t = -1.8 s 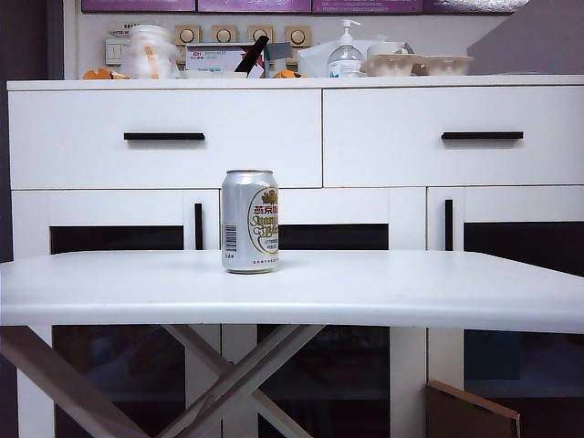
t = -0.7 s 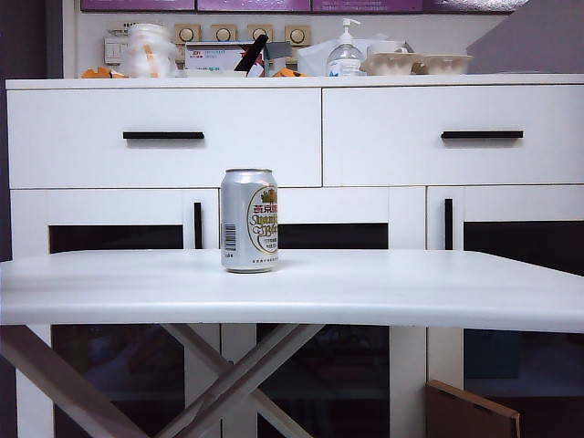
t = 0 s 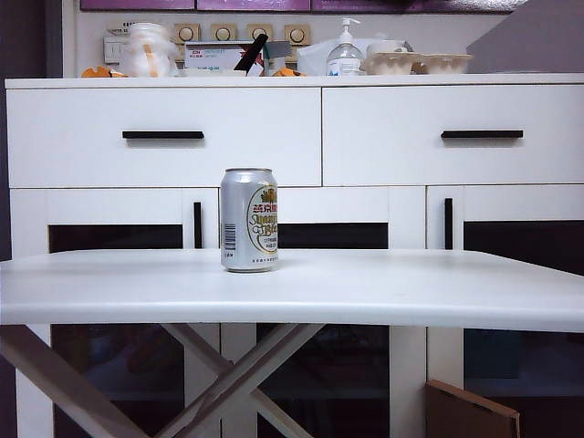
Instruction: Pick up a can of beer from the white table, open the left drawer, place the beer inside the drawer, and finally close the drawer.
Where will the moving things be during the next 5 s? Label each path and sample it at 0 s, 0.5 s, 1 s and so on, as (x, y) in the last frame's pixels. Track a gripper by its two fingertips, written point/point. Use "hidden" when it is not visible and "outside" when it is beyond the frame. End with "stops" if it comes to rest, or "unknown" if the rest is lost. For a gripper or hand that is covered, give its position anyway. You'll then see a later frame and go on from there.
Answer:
silver beer can: (249, 220) (249, 220) (249, 220) (249, 220) (251, 213) (274, 140) (293, 74) (292, 39) (291, 5) (292, 0) (294, 0)
robot's left gripper: outside outside outside outside outside outside outside (81, 14)/(81, 10) (105, 52)/(105, 49) (140, 98)/(139, 59) (157, 125)/(157, 87)
robot's right gripper: outside (228, 44)/(279, 72) (213, 134)/(264, 152) (207, 202)/(259, 214) (210, 213)/(249, 222) (220, 138)/(259, 152) (262, 29)/(304, 51) outside/(315, 18) outside stops

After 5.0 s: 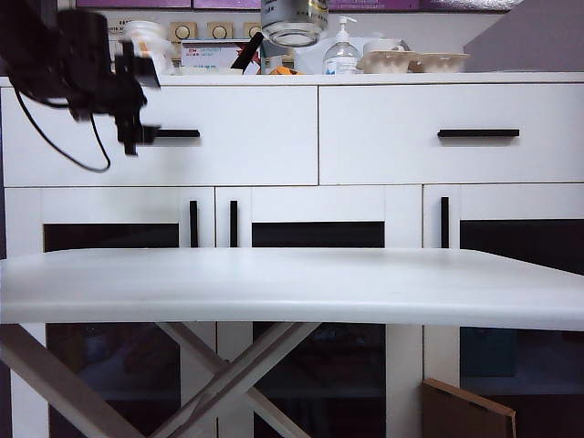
robot's left gripper: (158, 128)/(158, 91) (162, 141)/(162, 105) (163, 146)/(164, 110) (160, 138)/(160, 122) (157, 146)/(160, 112) (153, 142)/(157, 108) (156, 136)/(156, 131) (160, 133)/(160, 128) stops

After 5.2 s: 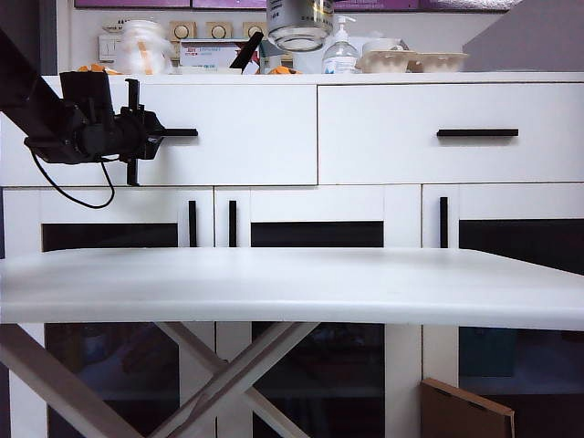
silver beer can: (299, 0) (300, 0) (301, 0) (300, 0) (304, 0) (307, 0) (316, 0) stops
robot's left gripper: (160, 130)/(161, 125) (159, 135)/(158, 87) (157, 136)/(158, 103) (161, 133)/(162, 128) (160, 132)/(160, 127) (150, 122)/(150, 120) (132, 103)/(132, 101) (147, 136)/(146, 89) (151, 149)/(153, 102) (157, 137)/(158, 91) (156, 145)/(158, 100)

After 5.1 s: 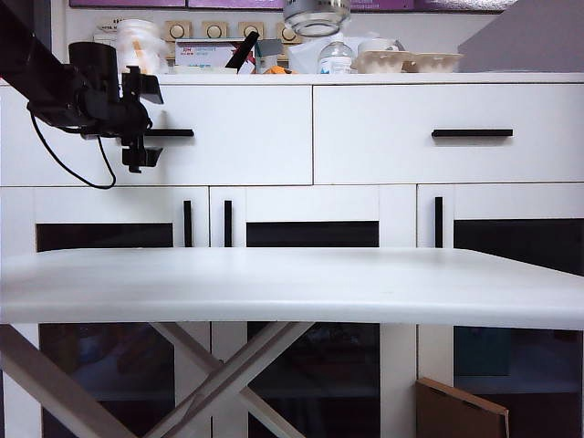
robot's left gripper: (158, 148)/(159, 103) (159, 135)/(159, 130) (161, 135)/(161, 130) (159, 133)/(159, 129) (159, 133)/(159, 130) (148, 109)/(148, 107) (161, 147)/(162, 98) (165, 156)/(166, 111) (167, 150)/(167, 105) (168, 146)/(168, 127) (169, 136)/(169, 131)

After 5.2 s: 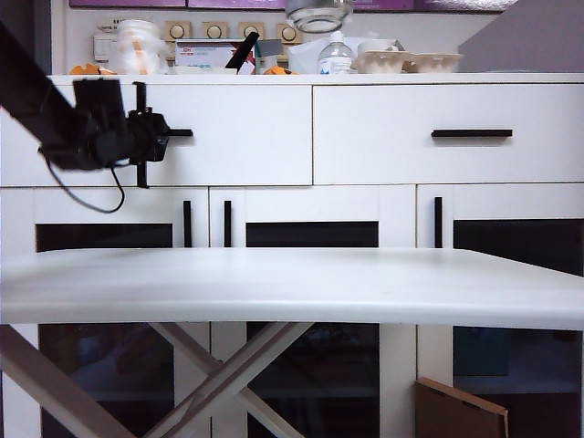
white drawer with black handle: (153, 135) (144, 132) (136, 126) (123, 120) (111, 115) (93, 107) (64, 93) (47, 85) stops
robot's left gripper: (165, 136)/(165, 131) (158, 134)/(158, 129) (151, 127)/(150, 123) (134, 123)/(134, 117) (123, 120)/(123, 114) (109, 116)/(109, 109) (80, 101)/(80, 94) (73, 113)/(72, 70) (118, 49)/outside outside outside

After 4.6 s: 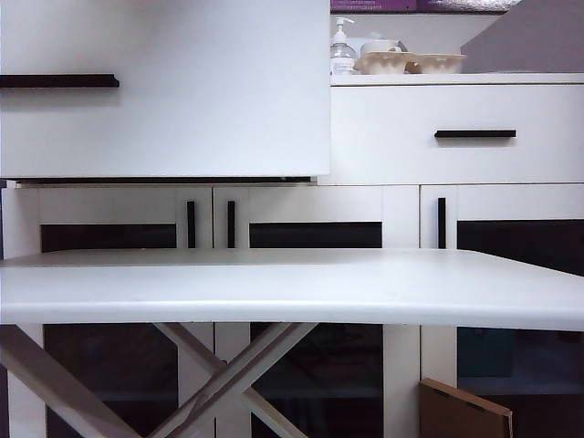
robot's right gripper: outside outside outside outside outside/(257, 14) (215, 30)/(252, 45) (214, 32)/(251, 47) (204, 24)/(248, 43) (242, 7)/(247, 9) (241, 26)/(241, 26) (229, 10)/(229, 10)

